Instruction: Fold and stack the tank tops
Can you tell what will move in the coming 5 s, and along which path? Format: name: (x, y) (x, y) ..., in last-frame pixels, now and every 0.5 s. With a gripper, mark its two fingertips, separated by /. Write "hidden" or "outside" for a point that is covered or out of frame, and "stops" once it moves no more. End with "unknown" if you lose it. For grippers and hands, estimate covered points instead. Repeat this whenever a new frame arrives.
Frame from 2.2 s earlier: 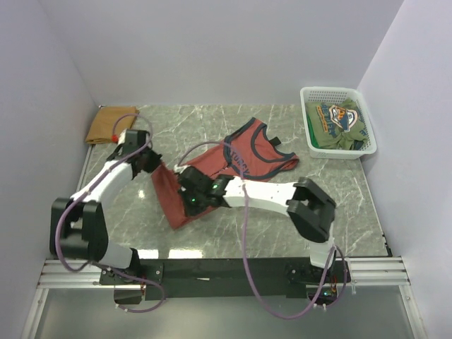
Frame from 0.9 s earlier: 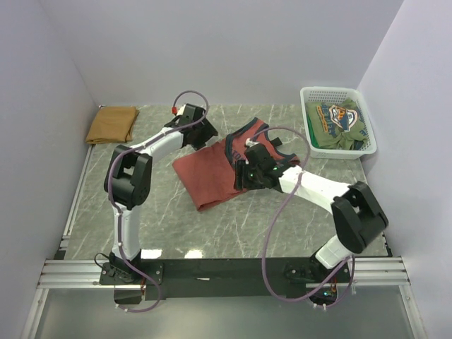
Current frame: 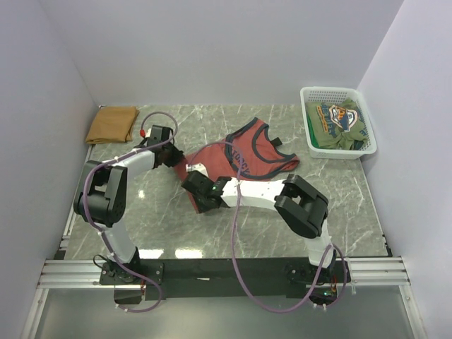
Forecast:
red tank top with dark trim: (232, 165) (230, 168) (228, 169) (228, 169) (226, 170) (218, 174) (205, 181) (219, 179) (230, 179) (235, 182) (235, 182)
robot's left gripper: (181, 159)/(183, 157) (171, 162)/(177, 155) (166, 170)/(171, 164) (172, 179)/(176, 173) (173, 175)/(174, 174) (161, 172)/(161, 172) (154, 151)/(154, 151) (199, 144)/(199, 144) (238, 145)/(238, 145) (238, 152)/(250, 146) (198, 155)/(209, 147)
robot's right gripper: (201, 208)/(205, 206) (189, 220)/(198, 216) (186, 207)/(194, 203) (186, 218)/(193, 213) (187, 218)/(192, 215) (170, 214)/(170, 214) (164, 204)/(164, 204) (203, 196)/(203, 196) (237, 195)/(237, 195) (249, 206)/(264, 208) (239, 192)/(245, 192)

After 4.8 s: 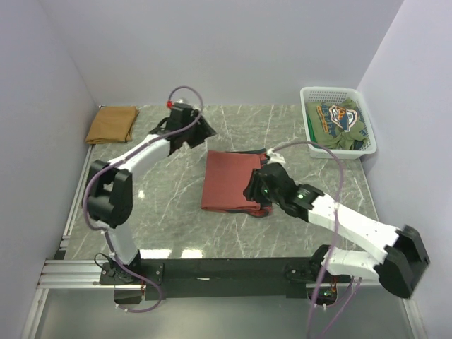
red tank top with dark trim: (235, 182) (235, 182) (235, 182) (235, 181) (204, 161) (161, 135) (141, 127) (132, 125) (121, 122) stops
robot's left gripper: (205, 141)/(216, 134) (200, 177)/(211, 170) (206, 183)/(216, 176) (213, 179)/(214, 179) (182, 154)/(182, 154) (143, 123)/(143, 123) (126, 112)/(126, 112) (117, 108)/(117, 108) (105, 100)/(106, 100) (88, 108)/(107, 98) (176, 143)/(199, 137)
robot's right gripper: (245, 192)/(253, 193) (239, 198)/(245, 198) (242, 203)/(247, 203) (241, 203)/(247, 203) (224, 172)/(240, 171) (213, 147)/(229, 146) (207, 138)/(222, 138) (207, 140)/(222, 140) (207, 141)/(221, 142) (210, 143)/(226, 144) (241, 160)/(260, 162)

